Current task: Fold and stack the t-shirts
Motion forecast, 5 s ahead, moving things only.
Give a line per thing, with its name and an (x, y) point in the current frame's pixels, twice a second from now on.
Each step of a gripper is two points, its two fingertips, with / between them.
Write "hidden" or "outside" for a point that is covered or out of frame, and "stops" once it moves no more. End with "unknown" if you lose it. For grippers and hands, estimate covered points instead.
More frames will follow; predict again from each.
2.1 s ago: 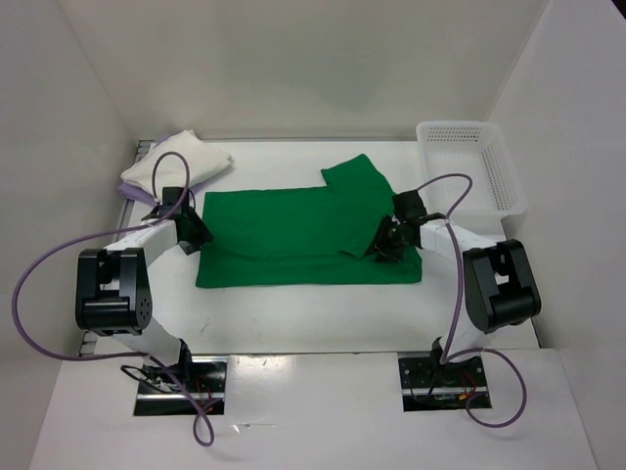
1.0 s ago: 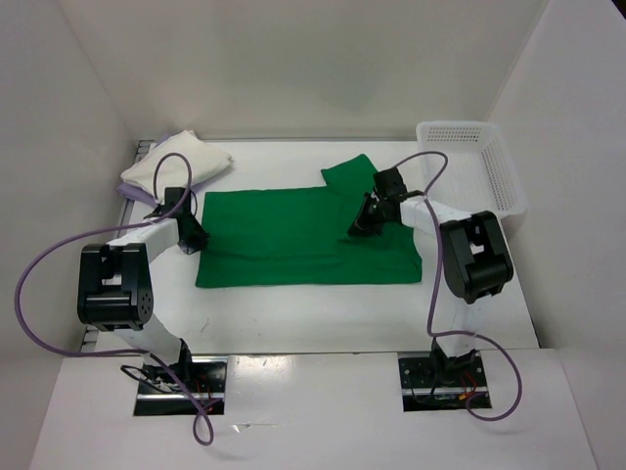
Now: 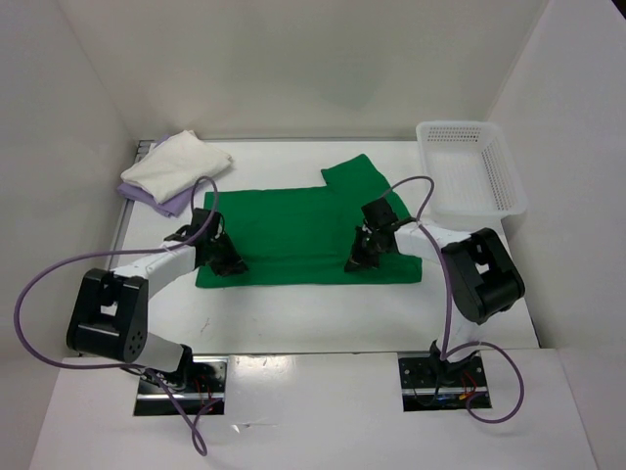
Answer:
green t-shirt: (315, 232) (316, 241) (316, 247) stops
robot's left gripper: (243, 270)/(246, 268) (239, 284)/(242, 280) (233, 264)/(234, 264) (232, 211)/(232, 211) (205, 203)/(213, 198) (199, 209)/(208, 204) (207, 204)/(209, 202) stops
robot's right gripper: (345, 268)/(345, 268) (353, 284)/(353, 284) (356, 283)/(358, 285) (345, 245)/(345, 245) (348, 233)/(348, 233) (348, 233)/(348, 233) (345, 230)/(346, 230) (358, 179)/(367, 184) (364, 159)/(373, 163) (361, 167)/(365, 168) (363, 168)/(363, 168)

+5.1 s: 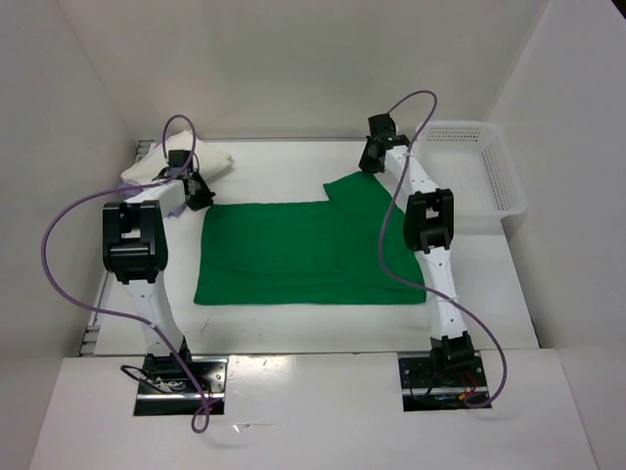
green t-shirt: (316, 249) (315, 250) (313, 259) (312, 262) (311, 265) stops
robot's left gripper: (211, 203)/(211, 203) (205, 208)/(205, 208) (199, 215)/(199, 215) (199, 228)/(199, 228) (196, 234)/(196, 234) (199, 232)/(199, 232) (218, 240)/(218, 240) (219, 240)/(219, 240) (220, 238)/(220, 238) (220, 224)/(220, 224) (227, 237)/(227, 237)
robot's right gripper: (364, 171)/(364, 171) (389, 188)/(389, 188) (403, 217)/(403, 217) (413, 238)/(413, 238) (413, 247)/(414, 248) (374, 241)/(376, 242) (349, 232)/(361, 235) (352, 235)/(353, 235) (350, 259)/(350, 259) (335, 272)/(345, 274) (384, 241)/(384, 241)

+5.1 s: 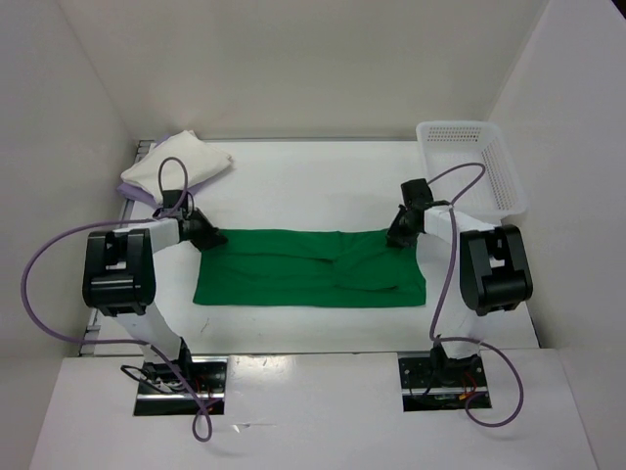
green t-shirt: (311, 268) (309, 265) (309, 265) (301, 253) (283, 218) (283, 214) (283, 214) (283, 214) (301, 239) (311, 251) (311, 250)
robot's left gripper: (225, 239)/(225, 239) (209, 240)/(210, 239) (211, 219)/(212, 218) (223, 220)/(225, 219) (226, 222)/(228, 220) (232, 218)/(232, 218) (231, 229)/(233, 228) (230, 236)/(234, 233) (240, 217)/(250, 212) (276, 202)/(291, 197) (306, 181)/(306, 181)
robot's right gripper: (389, 244)/(389, 244) (390, 238)/(390, 238) (376, 219)/(376, 219) (361, 251)/(361, 251) (323, 169)/(323, 169) (328, 167)/(328, 167) (268, 288)/(278, 290) (257, 278)/(258, 278) (311, 313)/(311, 313) (337, 310)/(346, 313) (338, 304)/(347, 308)

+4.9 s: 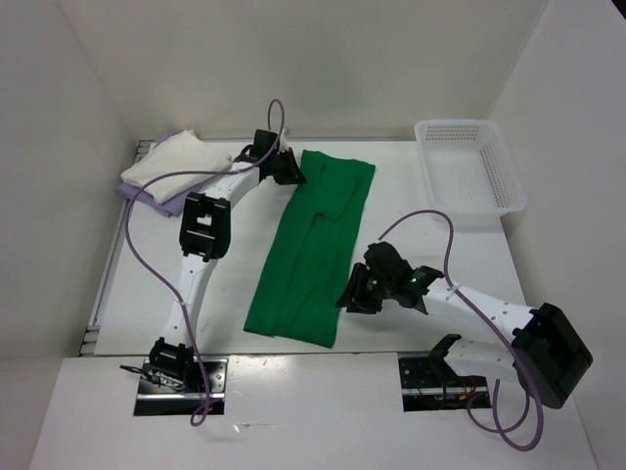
green t-shirt: (311, 251) (307, 245) (299, 238) (294, 234) (294, 234) (294, 234) (294, 235) (296, 235) (299, 223) (299, 212) (298, 208)
robot's left gripper: (304, 181)/(304, 181) (282, 172)/(282, 172) (246, 206)/(267, 192) (248, 283)/(250, 282) (247, 326)/(258, 314) (250, 323)/(258, 314) (254, 315)/(255, 314) (264, 327)/(264, 327) (262, 276)/(262, 276) (263, 224)/(263, 224) (257, 212)/(263, 208)
robot's right gripper: (337, 305)/(346, 308) (343, 297)/(352, 301) (338, 296)/(350, 301) (336, 307)/(344, 310) (332, 310)/(339, 312) (334, 310)/(343, 314) (334, 314)/(337, 315) (335, 326)/(335, 326) (344, 265)/(344, 265) (339, 224)/(339, 224) (332, 211)/(333, 211)

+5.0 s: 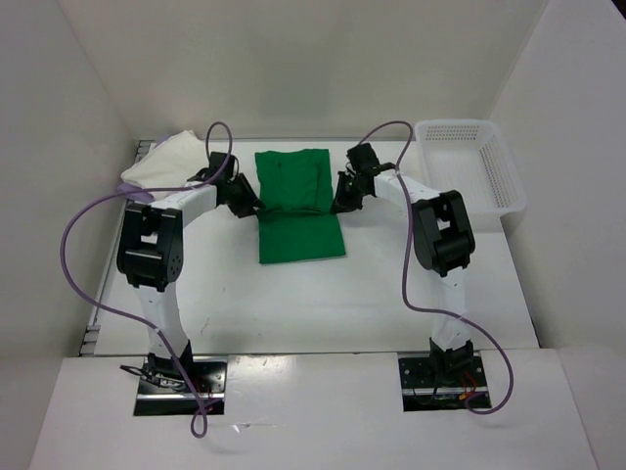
green t-shirt: (298, 208) (298, 208) (298, 208) (298, 208) (298, 208) (300, 219) (303, 226) (305, 225) (304, 217) (303, 222) (302, 233)
robot's left gripper: (257, 212)/(264, 206) (276, 213)/(284, 208) (272, 260)/(281, 253) (257, 260)/(268, 252) (262, 263)/(267, 259) (264, 265)/(264, 265) (257, 288)/(257, 288) (264, 204)/(264, 204) (261, 191)/(265, 187) (265, 191)/(273, 184) (274, 239)/(282, 234)
robot's right gripper: (332, 211)/(333, 211) (332, 196)/(332, 196) (340, 251)/(340, 251) (337, 245)/(346, 248) (343, 252)/(350, 255) (343, 258)/(343, 258) (349, 288)/(349, 288) (350, 201)/(350, 201) (344, 191)/(344, 191) (341, 185)/(341, 185) (325, 241)/(325, 241)

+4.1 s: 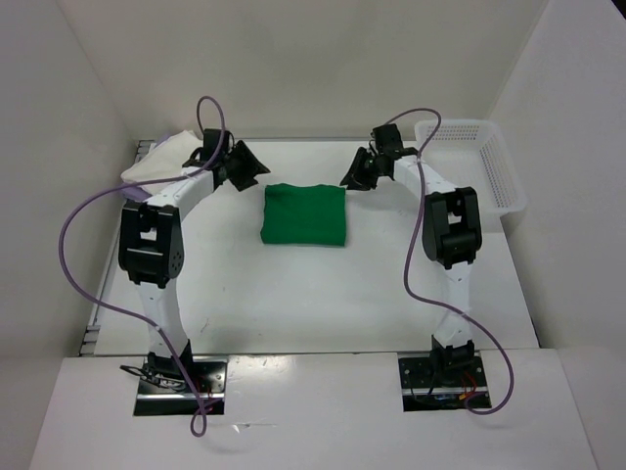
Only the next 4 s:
green t-shirt: (304, 214) (303, 225) (301, 235) (302, 242) (304, 242) (304, 242) (310, 239) (291, 188) (221, 159)
robot's left gripper: (257, 182)/(268, 172) (278, 209)/(285, 203) (272, 247)/(279, 241) (258, 240)/(269, 233) (270, 233)/(280, 226) (241, 234)/(258, 221) (267, 252)/(281, 243) (292, 192)/(292, 192) (164, 163)/(174, 141)
robot's right gripper: (342, 185)/(347, 188) (329, 200)/(329, 200) (326, 243)/(326, 243) (335, 255)/(335, 255) (315, 225)/(315, 225) (313, 214)/(319, 218) (323, 189)/(333, 194) (362, 211)/(372, 218) (365, 216)/(375, 223)

